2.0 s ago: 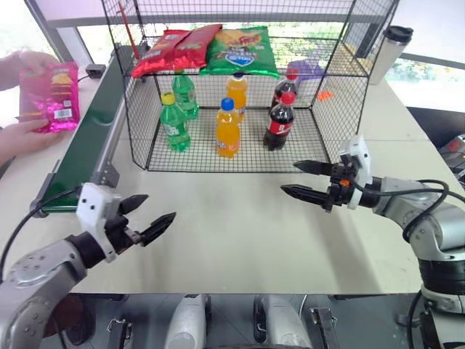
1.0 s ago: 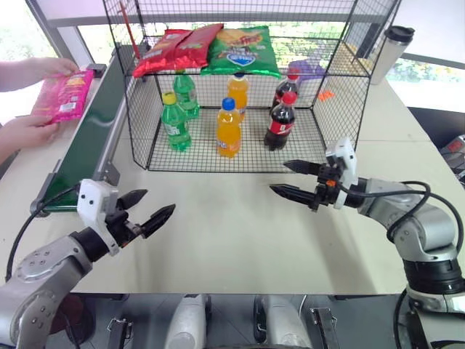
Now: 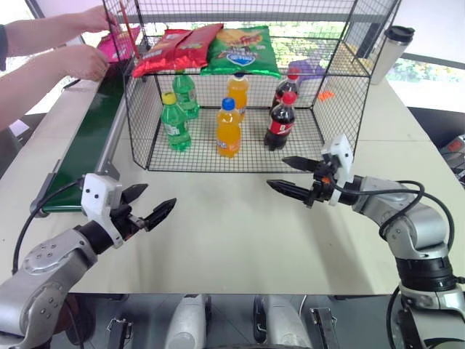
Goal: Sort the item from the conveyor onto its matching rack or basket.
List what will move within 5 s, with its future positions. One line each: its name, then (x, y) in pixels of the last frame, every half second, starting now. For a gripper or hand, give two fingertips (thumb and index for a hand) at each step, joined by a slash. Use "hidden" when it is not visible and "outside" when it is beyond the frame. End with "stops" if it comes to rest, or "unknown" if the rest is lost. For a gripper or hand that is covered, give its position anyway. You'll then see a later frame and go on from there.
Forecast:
pink chip bag: (117, 47) (118, 68) (101, 88) (92, 111) (79, 140) (68, 165) (57, 190) (49, 194) (29, 145) (58, 47) (138, 73)
left gripper: (147, 185)/(177, 198) (151, 189)/(179, 204) (37, 161)/(78, 196) (3, 212)/(40, 229) (17, 207)/(52, 233) (29, 208)/(50, 228) (40, 208)/(48, 223) (50, 212)/(49, 217) outside outside (102, 79)/(106, 82)
right gripper: (281, 159)/(267, 181) (280, 160)/(264, 181) (267, 141)/(259, 164) (243, 148)/(235, 175) (242, 153)/(236, 182) (244, 154)/(237, 182) (246, 155)/(238, 183) (247, 155)/(238, 183) (253, 136)/(244, 163) (267, 89)/(258, 114) (277, 81)/(270, 113)
hand on the left: (105, 59)/(110, 64) (13, 81)/(15, 89) outside outside outside outside outside outside outside outside outside
hand on the right: (115, 29)/(119, 23) (50, 35)/(57, 24) outside outside outside outside outside outside outside outside outside

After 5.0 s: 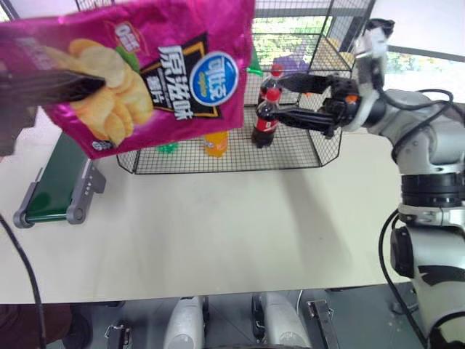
pink chip bag: (138, 73) (171, 89) (175, 92) (203, 109) (310, 26) (313, 21) (300, 41) (302, 18) (298, 4) (298, 42) (288, 62)
left gripper: (102, 79)/(106, 82) (137, 95)/(141, 97) (144, 100)/(148, 102) (128, 121)/(142, 139) (144, 158)/(149, 169) (168, 156)/(174, 166) (167, 160)/(174, 169) (169, 159)/(176, 167) (169, 164)/(177, 170) (166, 160)/(173, 165) (166, 157)/(174, 161)
right gripper: (277, 81)/(270, 113) (258, 87)/(251, 116) (246, 109)/(241, 112) (264, 113)/(260, 118) (369, 28)/(363, 33) (362, 21)/(358, 28) (323, 57)/(321, 60) (347, 27)/(351, 21) (358, 0)/(360, 0) (315, 67)/(312, 62) (307, 92)/(304, 86)

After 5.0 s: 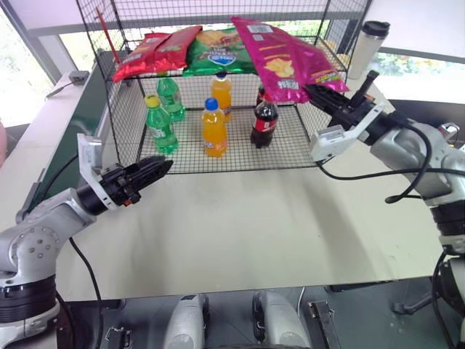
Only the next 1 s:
pink chip bag: (288, 62) (280, 78) (305, 57)
right gripper: (307, 92)/(304, 86) (298, 111)/(296, 105) (318, 73)/(318, 67)

